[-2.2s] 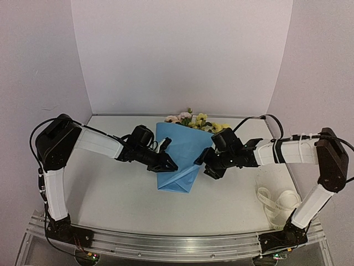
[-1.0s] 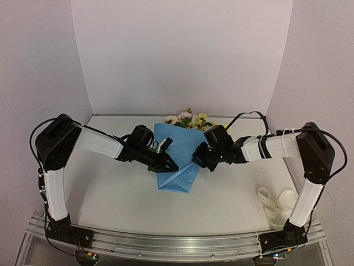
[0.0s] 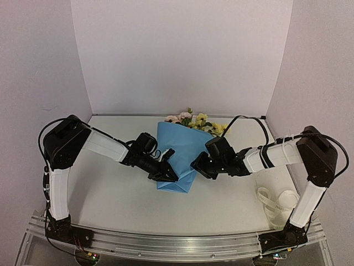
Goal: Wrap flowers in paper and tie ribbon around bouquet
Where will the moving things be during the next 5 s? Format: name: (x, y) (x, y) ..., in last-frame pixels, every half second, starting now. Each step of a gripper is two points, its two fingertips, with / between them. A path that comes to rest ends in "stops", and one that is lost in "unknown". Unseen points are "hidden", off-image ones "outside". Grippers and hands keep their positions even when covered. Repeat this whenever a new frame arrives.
left gripper: (179, 178)/(177, 181) (179, 177)/(178, 180) (179, 178)/(177, 181) (177, 179)/(175, 181) (179, 167)/(177, 170) (180, 167)/(178, 170) (179, 171)/(178, 174) (179, 173)/(178, 176) (179, 173)/(178, 176) (178, 174)/(176, 177) (175, 182)/(173, 184)
right gripper: (191, 165)/(192, 167) (194, 170)/(196, 173) (196, 175)/(198, 177) (198, 172)/(199, 175) (197, 170)/(198, 172) (198, 174)/(200, 176) (201, 175)/(202, 177) (203, 171)/(205, 173) (184, 168)/(187, 170) (183, 177)/(185, 179) (183, 179)/(185, 181)

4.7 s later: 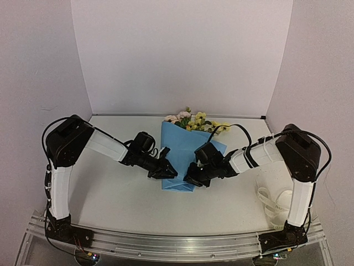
left gripper: (178, 175)/(175, 177) (174, 185)/(172, 188) (172, 182)/(169, 185) (170, 183)/(168, 186) (170, 183)/(167, 186) (169, 179)/(167, 183) (168, 171)/(166, 174) (167, 166)/(165, 169) (166, 159)/(164, 163) (166, 147)/(164, 151) (170, 146)/(168, 150)
right gripper: (184, 179)/(186, 181) (183, 179)/(185, 181) (184, 179)/(186, 182) (181, 180)/(183, 182) (177, 180)/(180, 182) stops

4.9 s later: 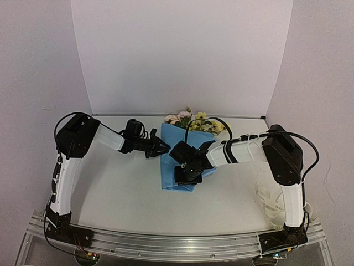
left gripper: (170, 147)/(168, 151) (169, 137)/(167, 141) (170, 127)/(168, 130) (176, 139)/(173, 144) (168, 131)/(166, 136) (168, 131)/(166, 135) (168, 135)/(165, 138) (167, 138)/(165, 141) (168, 141)/(165, 145) (169, 150)/(166, 155) (168, 161)/(165, 165)

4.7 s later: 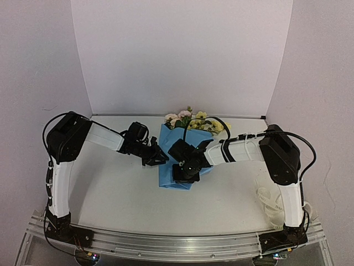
left gripper: (169, 158)/(166, 162) (168, 163)/(165, 167) (167, 168)/(164, 172) (166, 173)/(163, 177) (168, 182)/(165, 185) (168, 166)/(164, 169) (169, 154)/(166, 158) (167, 145)/(164, 149) (167, 135)/(164, 139) (163, 126)/(161, 130) (155, 122)/(152, 127)

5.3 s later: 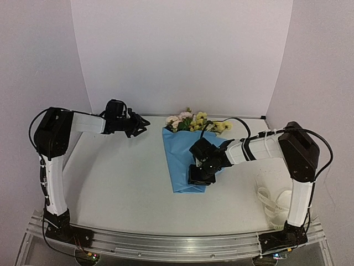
bouquet in blue paper: (194, 150) (192, 147) (191, 145) (186, 141) (175, 138) (168, 140) (160, 142) (150, 142) (138, 141) stops
left gripper: (150, 124)/(147, 129) (155, 133)/(151, 138) (160, 142)/(155, 147) (161, 149)/(156, 154) (152, 151)/(147, 156) (144, 158)/(140, 162) (137, 164)/(134, 167) (125, 168)/(123, 171) (111, 162)/(107, 166) (115, 143)/(108, 148) (128, 140)/(120, 145)
right gripper: (189, 182)/(191, 184) (192, 176)/(194, 179) (195, 171)/(197, 173) (192, 166)/(194, 169) (177, 164)/(179, 167) (169, 167)/(171, 169) (161, 170)/(163, 172) (149, 170)/(151, 172) (142, 163)/(147, 166) (177, 151)/(194, 159) (209, 168)/(222, 175)

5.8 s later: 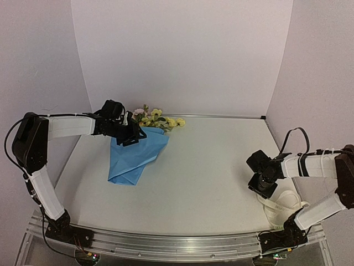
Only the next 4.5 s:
cream ribbon: (279, 207) (265, 201) (250, 195) (238, 189) (235, 187) (232, 185) (228, 184) (220, 184) (212, 185) (206, 185)
left gripper: (147, 137)/(138, 142) (158, 145)/(150, 150) (169, 154)/(162, 159) (180, 161)/(172, 166) (184, 161)/(179, 165) (189, 161)/(186, 164) (190, 161)/(189, 163) (176, 164)/(175, 166) (162, 166)/(161, 168) (152, 165)/(150, 167)
right gripper: (259, 194)/(265, 198) (238, 187)/(242, 190) (217, 179)/(220, 182) (199, 172)/(201, 174) (193, 163)/(196, 165) (188, 154)/(191, 156) (190, 149)/(193, 154) (218, 163)/(223, 177) (246, 178)/(253, 201) (259, 187)/(267, 213)

